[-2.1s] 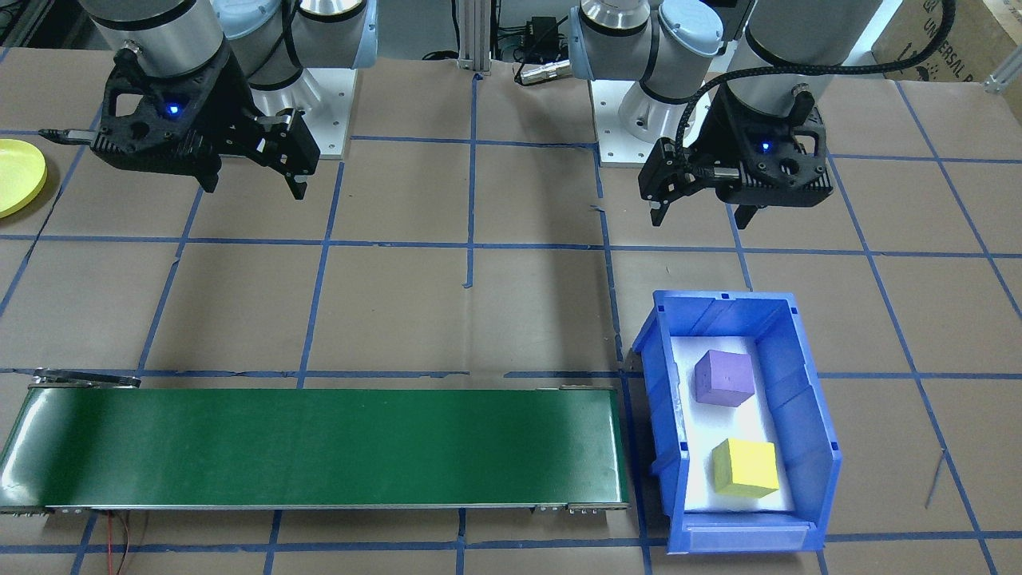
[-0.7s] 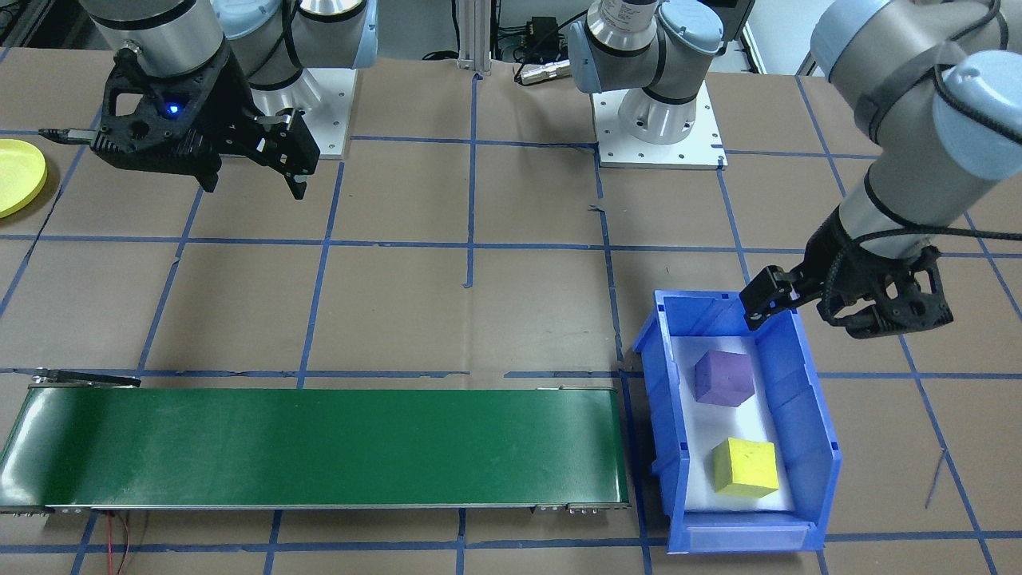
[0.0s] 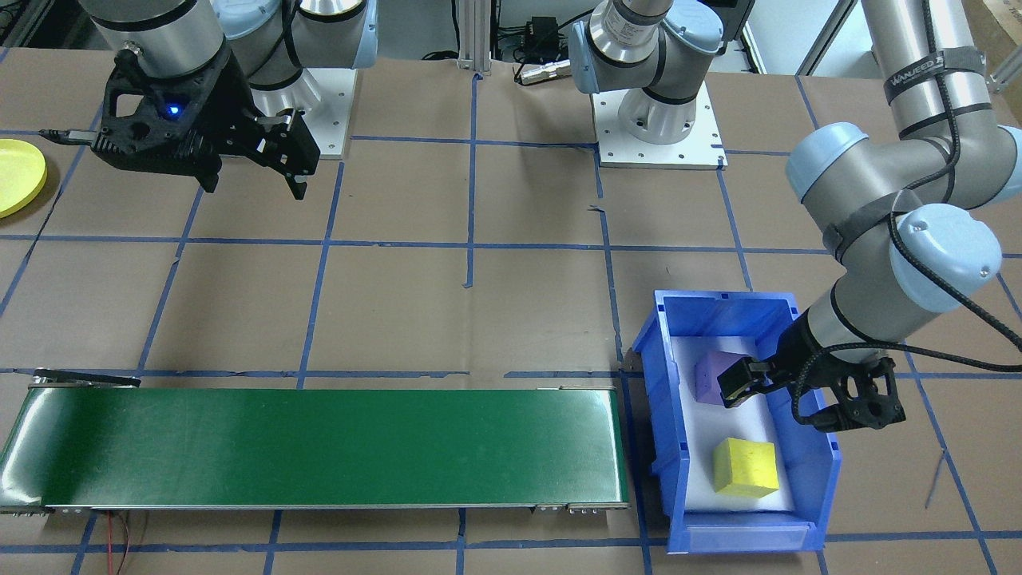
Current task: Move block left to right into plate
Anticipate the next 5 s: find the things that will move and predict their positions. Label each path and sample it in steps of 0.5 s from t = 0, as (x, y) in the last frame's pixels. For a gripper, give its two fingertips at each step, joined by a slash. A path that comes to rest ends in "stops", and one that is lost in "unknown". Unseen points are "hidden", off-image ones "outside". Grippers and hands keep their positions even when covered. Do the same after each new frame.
purple block: (723, 377) (723, 377) (723, 377) (723, 377) (723, 377) (723, 377) (723, 377) (723, 377) (704, 387) (671, 405) (638, 422)
robot's left gripper: (790, 394)/(729, 402) (778, 396)/(719, 404) (777, 397)/(718, 404) (775, 396)/(717, 404) (768, 392)/(710, 399) (759, 394)/(701, 394) (755, 396)/(705, 394) (728, 392)/(714, 391) (763, 398)/(748, 398) (793, 396)/(775, 397) (651, 427)/(634, 427)

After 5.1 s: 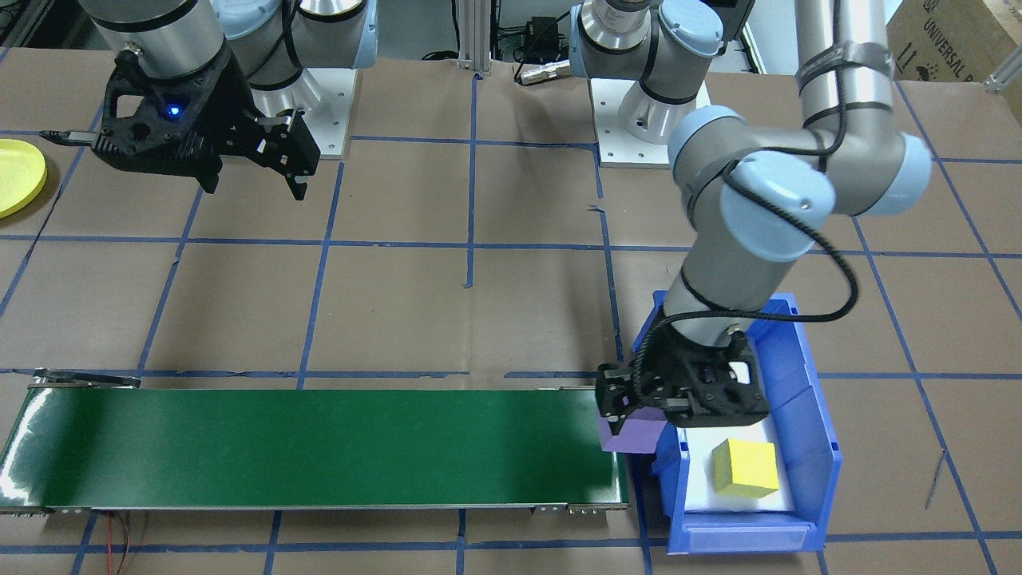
purple block: (632, 425) (573, 434) (544, 437) (519, 439) (494, 441) (469, 441) (444, 441) (419, 441) (395, 441) (371, 441) (346, 441)
yellow block: (746, 466) (746, 466) (746, 466) (746, 466) (746, 466) (746, 466) (746, 466) (746, 466) (746, 468) (743, 468) (725, 452)
robot's left gripper: (632, 432)/(614, 433) (606, 432)/(542, 438) (613, 431)/(546, 438) (715, 457)/(642, 456) (796, 472)/(723, 466) (785, 475)/(718, 469) (780, 478)/(713, 466) (784, 480)/(718, 468) (753, 480)/(730, 476) (768, 482)/(747, 480) (782, 464)/(757, 462)
robot's right gripper: (299, 193)/(216, 186) (298, 193)/(215, 186) (295, 192)/(214, 186) (294, 193)/(212, 187) (292, 199)/(208, 192) (251, 252)/(161, 244) (168, 334)/(81, 329) (109, 406)/(37, 412) (119, 423)/(60, 435) (135, 426)/(80, 441) (137, 426)/(82, 440)

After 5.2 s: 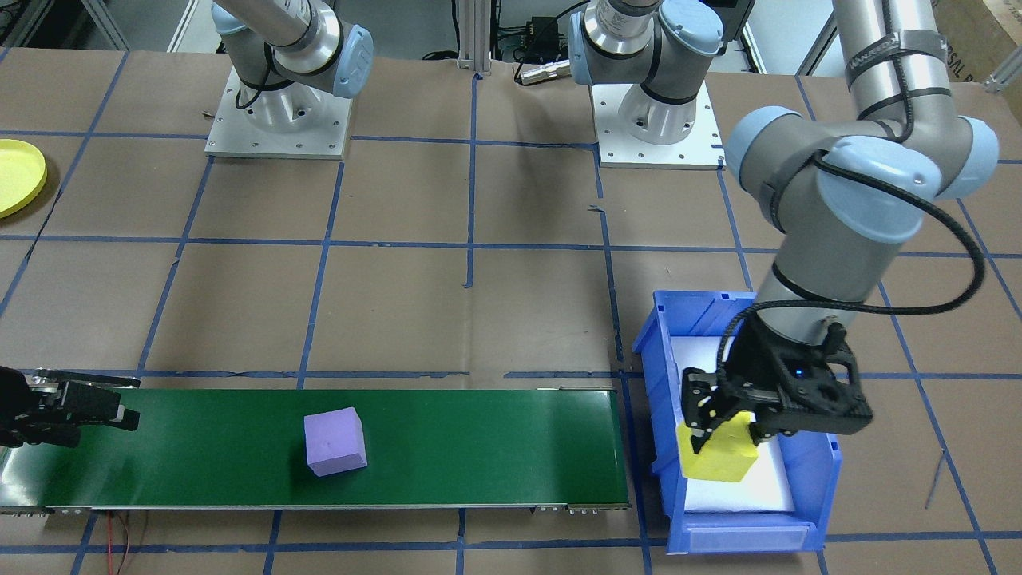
purple block: (335, 441) (314, 441) (287, 441) (261, 441) (235, 441) (213, 441) (195, 441) (170, 441) (144, 441) (131, 441) hidden
yellow block: (717, 446) (622, 434) (602, 441) (590, 450) (573, 455) (552, 454) (533, 454) (503, 454) (473, 454) (447, 454) (424, 455)
robot's left gripper: (736, 453)/(710, 451) (630, 438)/(606, 437) (605, 456)/(582, 454) (631, 457)/(564, 454) (653, 441)/(582, 441) (727, 309)/(652, 315) (751, 210)/(677, 218) (749, 203)/(675, 210) stops
robot's right gripper: (136, 425)/(82, 441) (136, 425)/(82, 441) (136, 424)/(81, 441) (135, 424)/(80, 441) (134, 424)/(79, 441) (138, 427)/(83, 444) (156, 430)/(100, 446) (171, 431)/(114, 448) (178, 434)/(133, 446) (137, 435)/(129, 436) (29, 416)/(19, 417)

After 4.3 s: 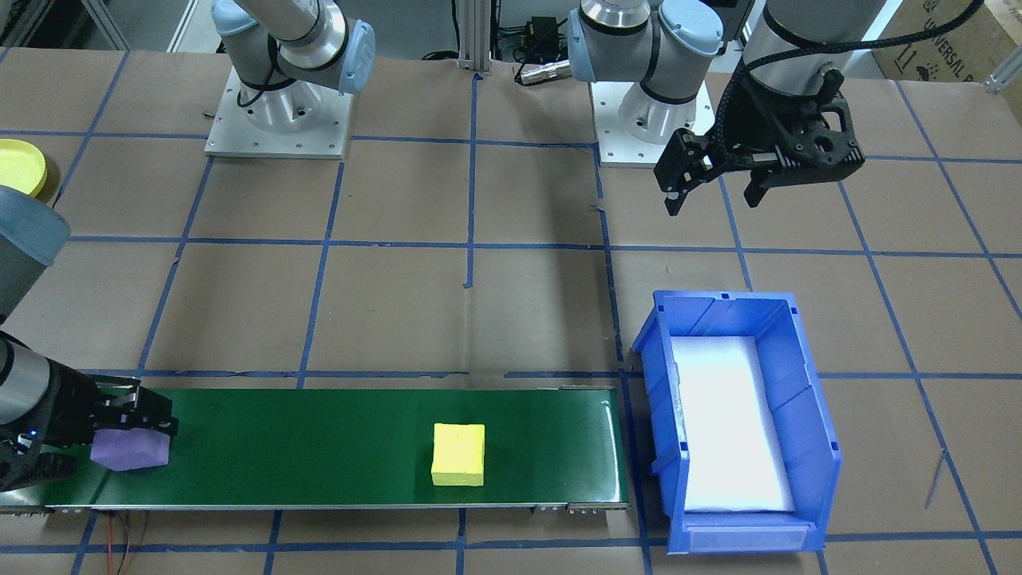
yellow block: (458, 454) (435, 454) (412, 455) (385, 455) (356, 455) (328, 455) (302, 455) (275, 455) (249, 455) (222, 455) (196, 455)
robot's left gripper: (748, 202)/(674, 210) (745, 203)/(672, 210) (735, 211)/(679, 216) (710, 220)/(705, 220) (747, 208)/(674, 213) (749, 208)/(676, 214) (749, 207)/(676, 213) (712, 219)/(703, 220) (708, 222)/(703, 222) (748, 210)/(675, 218) (748, 209)/(675, 217)
robot's right gripper: (162, 437)/(142, 442) (101, 434)/(92, 435) outside outside outside outside outside (50, 392)/outside (105, 408)/(45, 417) (124, 414)/(65, 421) (146, 420)/(85, 428)

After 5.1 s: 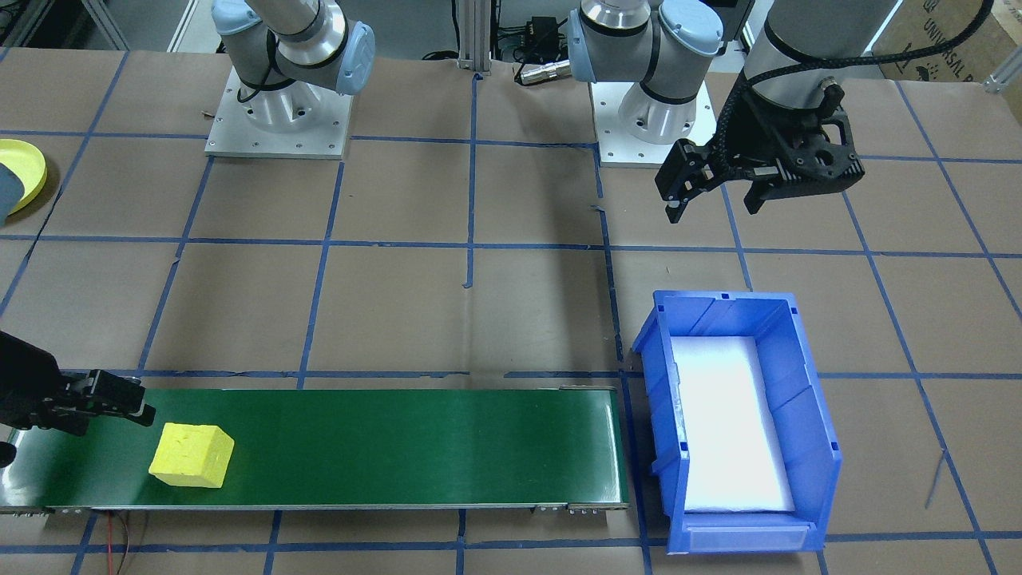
yellow block: (192, 455) (164, 454) (136, 453) (108, 452) hidden hidden hidden hidden hidden (2, 165) (2, 165)
robot's left gripper: (748, 209)/(675, 217) (714, 222)/(701, 223) (716, 225)/(702, 226) (733, 236)/(696, 240) (761, 231)/(686, 240) (764, 230)/(690, 240) (772, 225)/(695, 235) (763, 217)/(686, 225) stops
robot's right gripper: (150, 421)/(89, 430) (177, 437)/(117, 445) (169, 463)/(126, 465) (134, 458)/(115, 458) (49, 398)/(32, 397) outside outside outside outside outside outside

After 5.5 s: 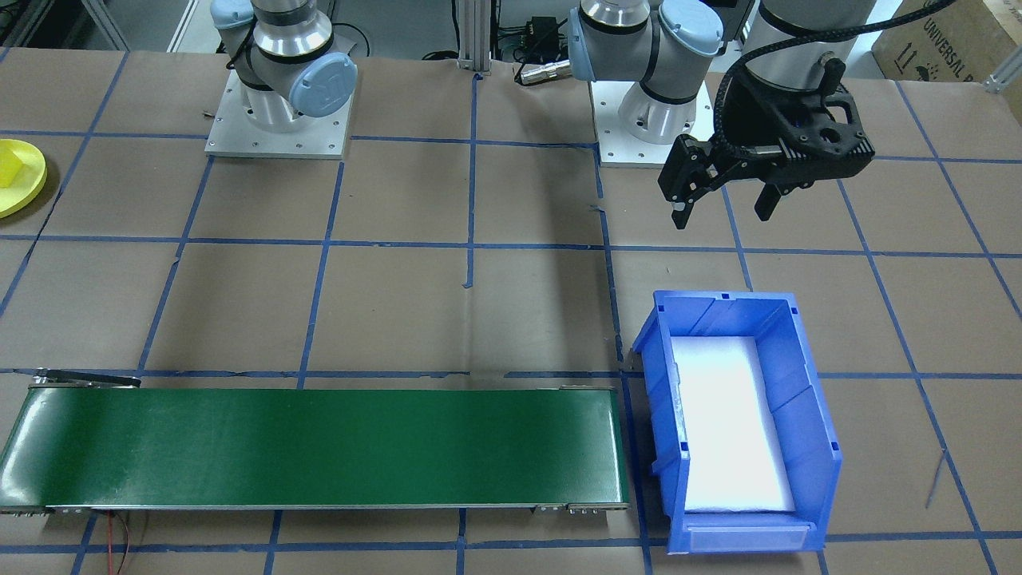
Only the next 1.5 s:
robot's right gripper: (54, 175)/outside (241, 198)/(160, 188) (280, 211)/(200, 204) (293, 209)/(211, 201)

